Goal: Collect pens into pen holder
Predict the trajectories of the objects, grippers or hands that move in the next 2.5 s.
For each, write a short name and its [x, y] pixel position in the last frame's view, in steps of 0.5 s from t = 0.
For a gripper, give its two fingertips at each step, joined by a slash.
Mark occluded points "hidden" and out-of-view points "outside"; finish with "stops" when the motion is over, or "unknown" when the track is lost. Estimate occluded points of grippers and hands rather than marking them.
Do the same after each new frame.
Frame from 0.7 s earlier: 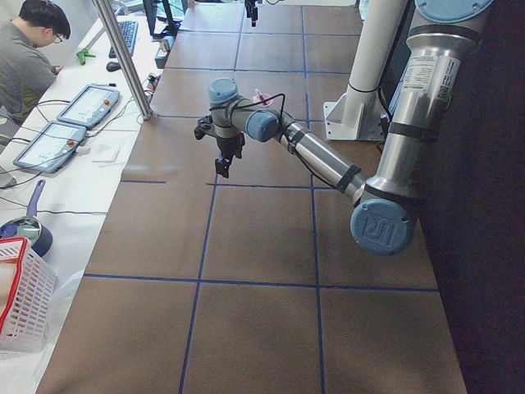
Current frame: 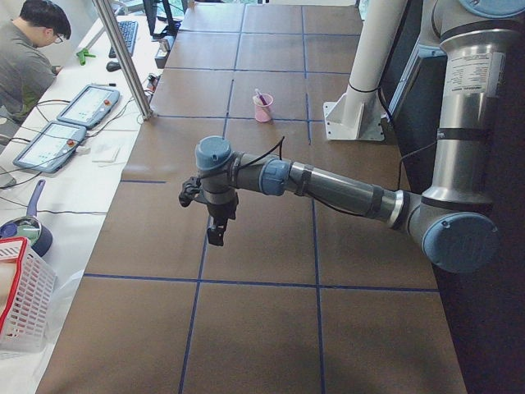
robot's left gripper: [222, 245]/[233, 221] [236, 284]/[242, 255] [240, 287]/[246, 257] [244, 283]/[250, 254] [251, 285]/[256, 256] [252, 286]/[257, 257]
robot's right gripper: [268, 2]/outside outside stops

